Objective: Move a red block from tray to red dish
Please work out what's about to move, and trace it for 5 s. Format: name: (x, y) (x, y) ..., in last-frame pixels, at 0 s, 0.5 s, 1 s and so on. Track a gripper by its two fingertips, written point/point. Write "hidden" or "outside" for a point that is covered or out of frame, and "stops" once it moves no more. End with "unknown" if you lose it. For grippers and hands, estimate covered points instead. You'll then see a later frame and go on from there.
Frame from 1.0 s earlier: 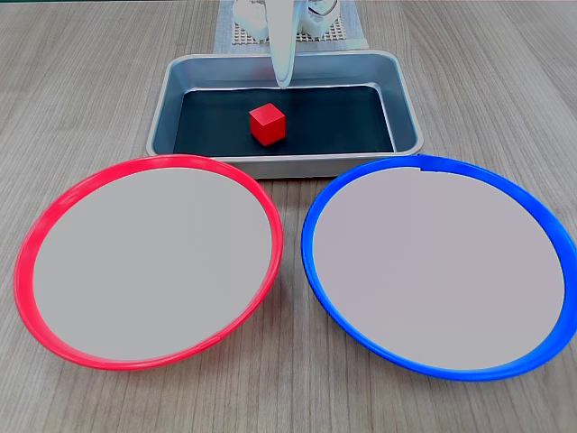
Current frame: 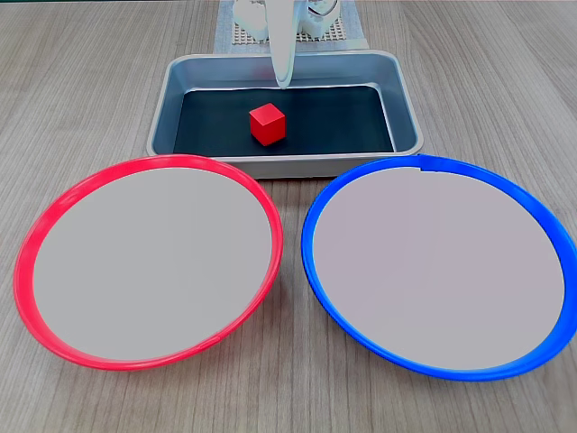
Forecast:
red block: (268, 124) (268, 124) (268, 124) (268, 124) (268, 124) (252, 115) (171, 75) (161, 226) (176, 282) stops
white robot gripper: (283, 88)/(282, 80) (268, 83)/(268, 75) (231, 68)/(239, 67) (242, 96)/(264, 112) (266, 110)/(284, 128) (246, 106)/(260, 124) (172, 68)/(172, 82) (155, 204)/(145, 217) (151, 135)/(145, 134) outside outside

